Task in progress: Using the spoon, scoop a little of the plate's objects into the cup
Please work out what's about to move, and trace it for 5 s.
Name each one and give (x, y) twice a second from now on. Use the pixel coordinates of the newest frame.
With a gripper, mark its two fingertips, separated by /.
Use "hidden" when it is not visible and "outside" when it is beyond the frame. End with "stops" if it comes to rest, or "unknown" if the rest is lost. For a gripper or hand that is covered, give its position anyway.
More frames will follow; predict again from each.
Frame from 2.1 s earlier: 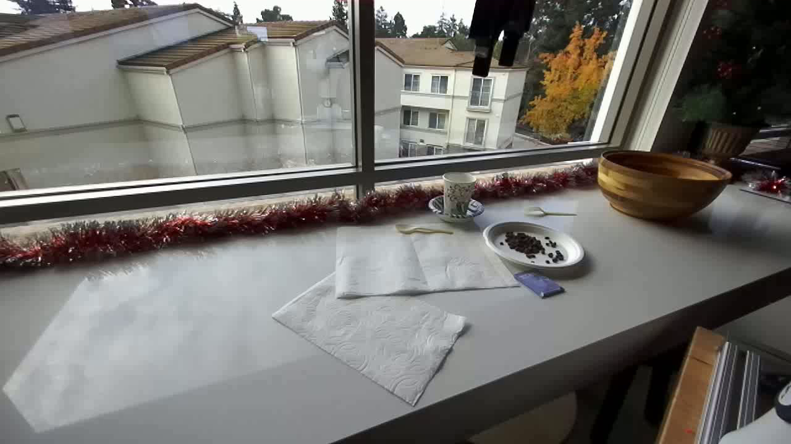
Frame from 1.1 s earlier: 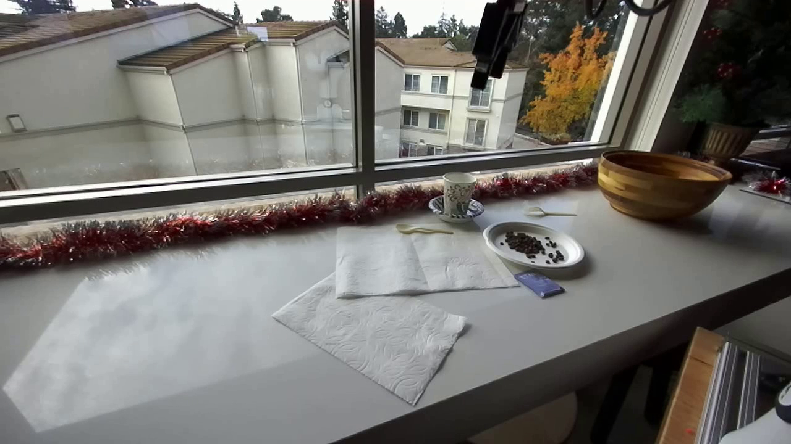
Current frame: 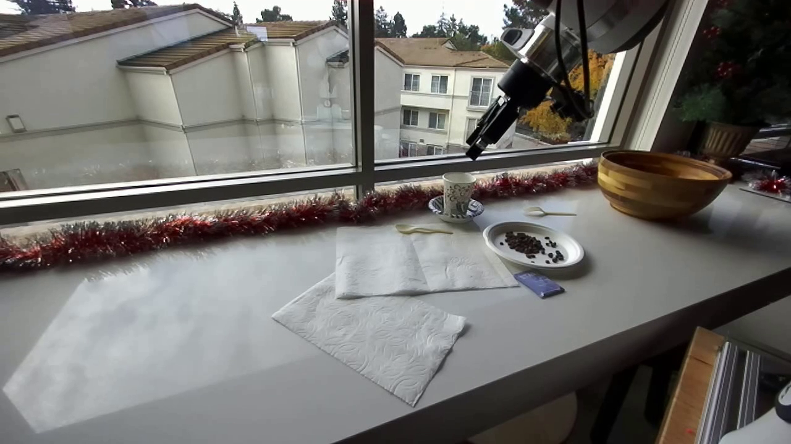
gripper: (470, 145)/(470, 157) (469, 146)/(469, 157) (480, 161)/(479, 173) (470, 179)/(469, 193) (462, 201)/(462, 217) (460, 200)/(460, 216) (454, 207)/(452, 224) (451, 213)/(449, 229) (444, 216)/(441, 232) (437, 214)/(433, 229) (434, 220)/(427, 235)

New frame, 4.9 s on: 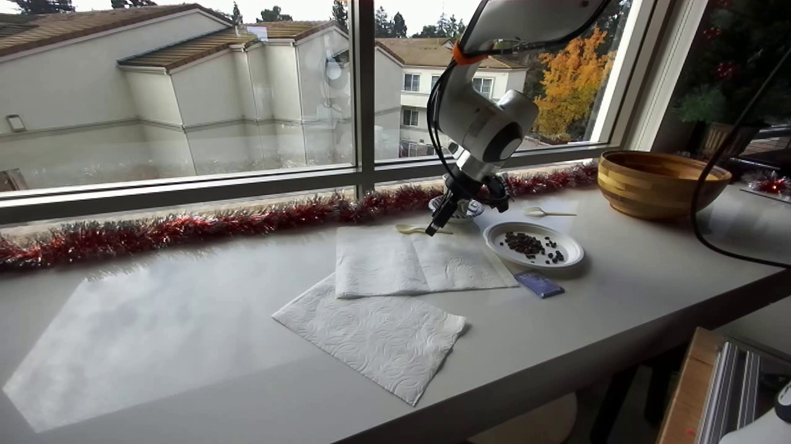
pale yellow plastic spoon: (423, 229) (423, 229) (423, 229) (424, 229) (427, 225) (456, 230) (499, 224) (546, 212) (559, 229) (559, 238) (558, 242)
gripper: (435, 218)/(429, 233) (429, 223)/(423, 236) (427, 225)/(422, 235) (425, 229)/(424, 231) (428, 225)/(427, 227) (454, 229)/(453, 231) (506, 223)/(506, 224) (551, 210)/(550, 209) (561, 230)/(559, 229) (561, 238)/(558, 236) (557, 244)/(554, 242)

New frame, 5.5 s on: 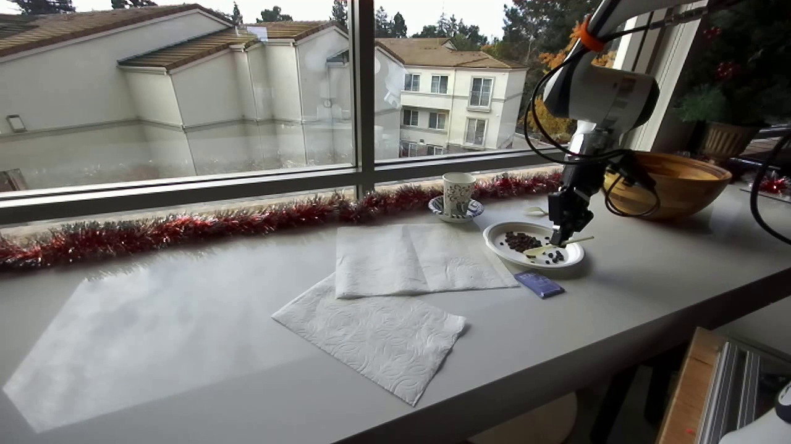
pale yellow plastic spoon: (556, 247) (556, 245) (555, 243) (552, 240) (549, 238) (549, 235) (548, 231) (546, 228) (541, 223) (532, 217) (524, 212)
white plate with coffee beans: (533, 245) (533, 245) (531, 242) (529, 239) (528, 236) (528, 233) (528, 229) (527, 225) (524, 221) (517, 216) (512, 211)
gripper: (559, 246)/(555, 245) (559, 245)/(556, 243) (558, 243)/(554, 241) (555, 241)/(552, 239) (551, 239)/(547, 237) (550, 236)/(547, 235) (552, 231)/(548, 230) (549, 228)/(545, 228) (544, 224)/(541, 223) (535, 218)/(532, 218) (527, 213)/(524, 213)

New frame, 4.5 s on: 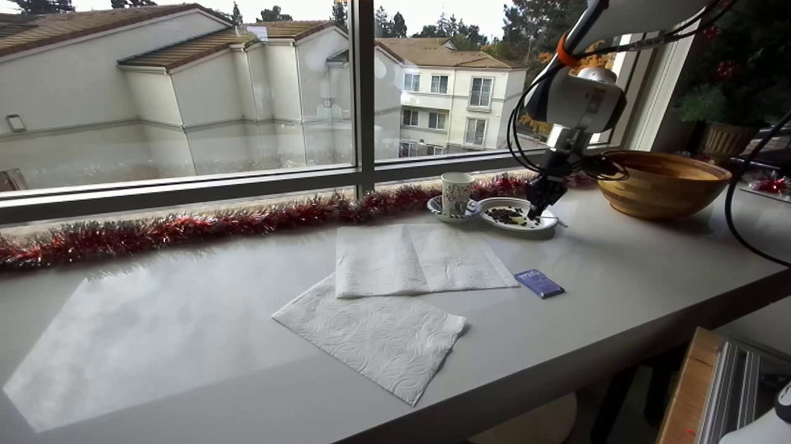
pale yellow plastic spoon: (531, 217) (524, 212) (519, 208) (515, 206) (510, 203) (512, 203) (518, 202) (530, 198) (536, 189) (530, 173) (509, 153)
gripper: (534, 218)/(531, 218) (527, 212)/(523, 213) (521, 209)/(518, 209) (517, 205)/(514, 206) (511, 204)/(508, 204) (510, 206)/(507, 206) (516, 203)/(513, 204) (535, 195)/(531, 196) (539, 187)/(535, 188) (532, 177)/(528, 178) (510, 149)/(507, 150)

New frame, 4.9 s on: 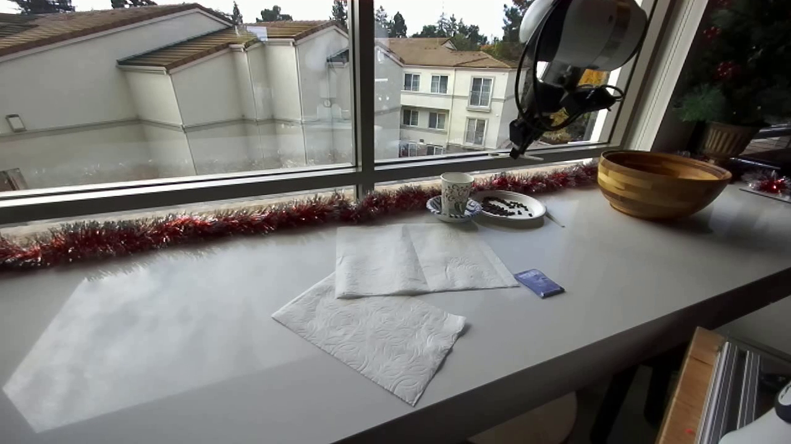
pale yellow plastic spoon: (515, 155) (491, 146) (483, 157) (475, 163) (470, 158) (472, 153) (474, 152) (451, 167) (428, 205) (421, 235) (423, 243)
gripper: (517, 156)/(514, 157) (492, 144)/(489, 144) (483, 159)/(481, 158) (478, 165)/(476, 163) (471, 159)/(470, 156) (471, 157)/(470, 153) (474, 154)/(474, 150) (451, 166)/(450, 163) (425, 202)/(423, 201) (423, 232)/(422, 234) (432, 221)/(428, 233)

